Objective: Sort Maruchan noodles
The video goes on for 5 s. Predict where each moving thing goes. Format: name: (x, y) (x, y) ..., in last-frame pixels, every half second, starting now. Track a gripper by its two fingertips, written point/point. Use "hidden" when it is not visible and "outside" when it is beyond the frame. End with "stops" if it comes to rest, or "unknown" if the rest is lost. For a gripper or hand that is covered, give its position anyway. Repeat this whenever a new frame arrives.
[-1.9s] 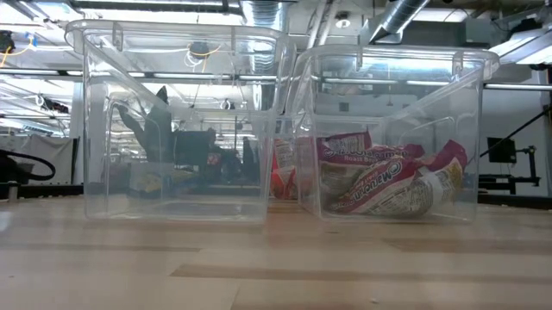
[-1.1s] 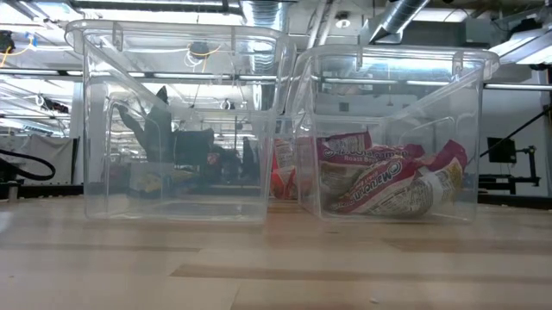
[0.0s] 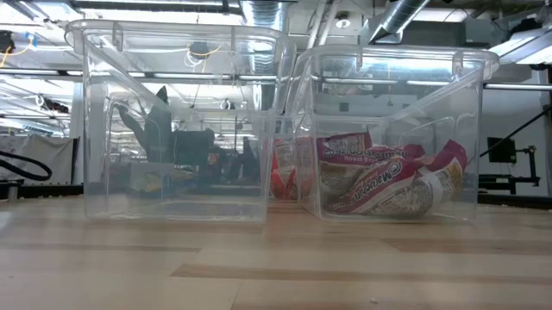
blue Maruchan noodle packet: hidden (193, 5) (172, 188) stops
blue Maruchan noodle packet: (160, 180) (160, 180) hidden hidden hidden hidden hidden hidden (229, 12) (202, 146) (202, 146)
robot's left gripper: outside outside (190, 2)/outside (114, 141)/(137, 128) (133, 173)/(155, 160) (128, 205)/(149, 197) (163, 157)/(163, 157) (188, 50)/(188, 50) outside outside outside

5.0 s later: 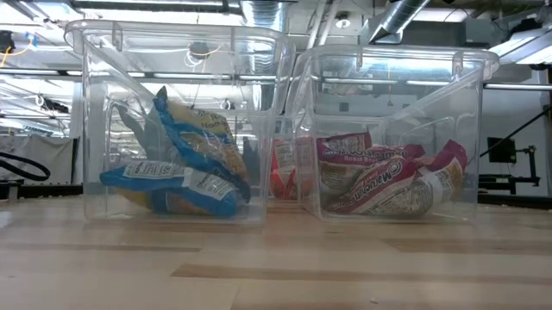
robot's right gripper: outside/(391, 1) outside outside outside/(446, 9) outside outside outside outside outside outside outside

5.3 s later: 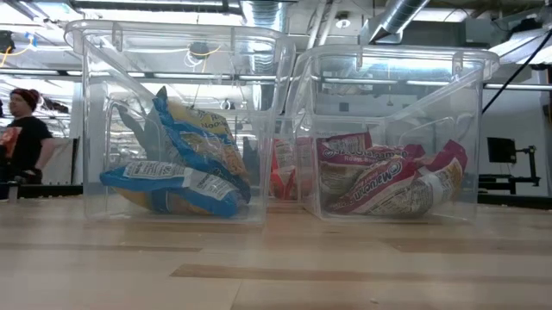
blue Maruchan noodle packet: (202, 146) (202, 146) (202, 146) (202, 146) (202, 146) (202, 146) (198, 154) stops
blue Maruchan noodle packet: hidden hidden hidden hidden hidden (211, 19) (204, 101) (201, 133) stops
robot's right gripper: outside outside outside outside outside outside outside (406, 8)/(401, 28) (431, 3)/(431, 7) outside outside

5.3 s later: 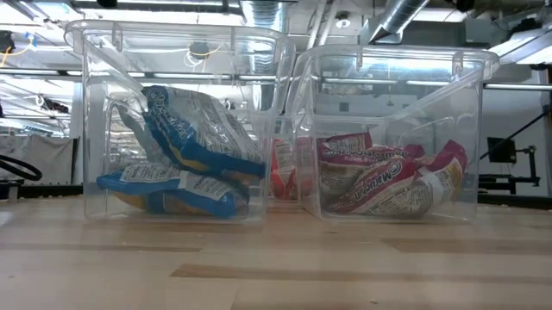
robot's left gripper: outside outside outside outside outside outside outside (113, 49)/(113, 49) (113, 55)/(113, 55) (126, 67)/(126, 67) (126, 67)/(126, 67)

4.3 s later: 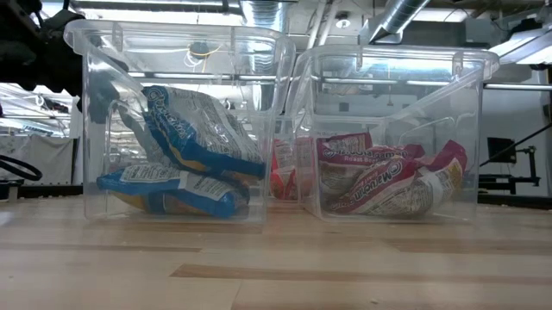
robot's right gripper: outside outside outside outside outside outside outside (452, 1)/(452, 1) (445, 25)/(445, 25) (444, 79)/(443, 79) (444, 86)/(441, 89)

